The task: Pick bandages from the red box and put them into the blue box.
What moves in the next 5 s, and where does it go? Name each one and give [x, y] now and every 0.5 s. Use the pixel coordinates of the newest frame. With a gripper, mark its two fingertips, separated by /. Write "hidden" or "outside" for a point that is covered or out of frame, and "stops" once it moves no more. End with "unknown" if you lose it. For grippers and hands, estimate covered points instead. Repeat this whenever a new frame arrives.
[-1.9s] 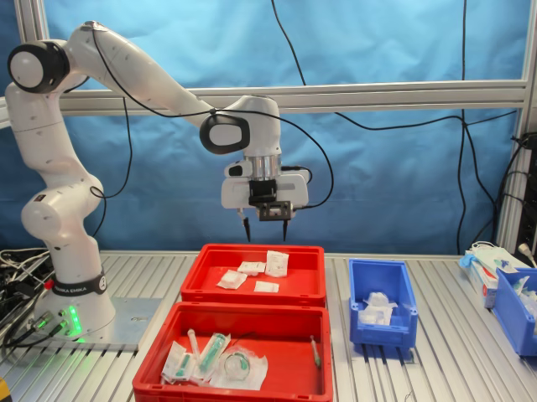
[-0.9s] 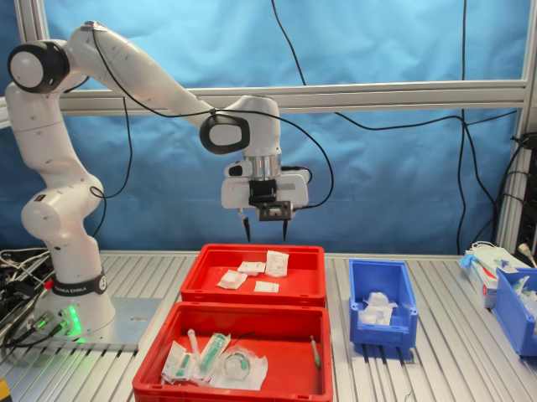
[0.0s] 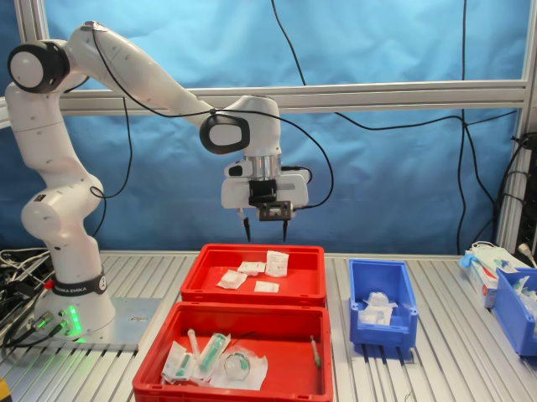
gripper: [251, 236]/[284, 235] [251, 236]/[284, 235] [251, 236]/[284, 235] [251, 235]/[284, 234] [250, 233]/[282, 233] [256, 242]/[285, 241] [261, 257]/[289, 256] [254, 262]/[280, 261] [250, 262]/[276, 261] [246, 265]/[271, 263] [243, 268]/[268, 266]

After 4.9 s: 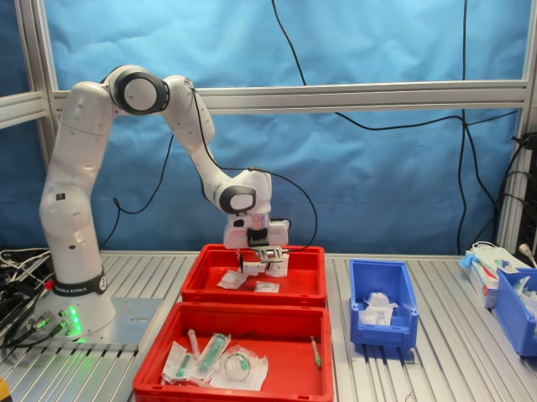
white wrapped bandage: [252, 268] [252, 267] [250, 267] [250, 267] [251, 269] [254, 271] [258, 271] [263, 270] [271, 265] [294, 245] [324, 221]
gripper: [244, 267]/[268, 266] [242, 267]/[266, 265] [241, 265]/[265, 262] [241, 270]/[265, 267] [241, 270]/[265, 267] [244, 272]/[268, 270] [251, 274]/[265, 272] [260, 273]/[264, 273] [268, 269]/[272, 269] [292, 248]/[295, 247] [320, 225]/[324, 223]

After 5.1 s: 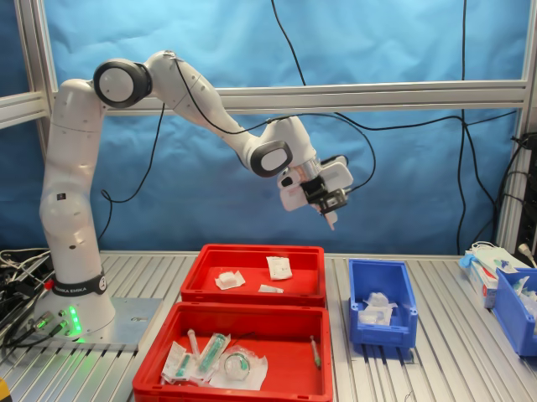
white wrapped bandage: [330, 217] [347, 209] [370, 202] [389, 219] [399, 234] [398, 229] [397, 228] [397, 227] [402, 269] [393, 294] [374, 306]
gripper: [328, 219]/[332, 217] [344, 211]/[348, 210] [367, 202]/[371, 200] [388, 221]/[392, 219] [396, 235]/[401, 233] [395, 230]/[400, 228] [394, 229]/[399, 227] [394, 228]/[398, 226] [393, 227]/[398, 225] [388, 229]/[403, 223] [381, 232]/[411, 220]

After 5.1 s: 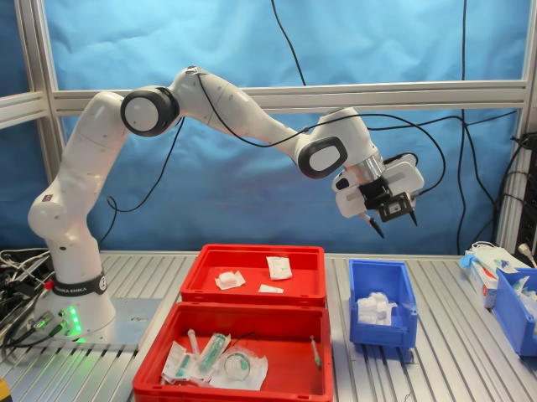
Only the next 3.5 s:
gripper: [381, 232]/[411, 220] [377, 226]/[407, 213] [364, 223]/[393, 211] [329, 226]/[360, 219] [308, 231]/[339, 227] [286, 246]/[318, 244] [277, 244]/[311, 241] [273, 247]/[307, 244]

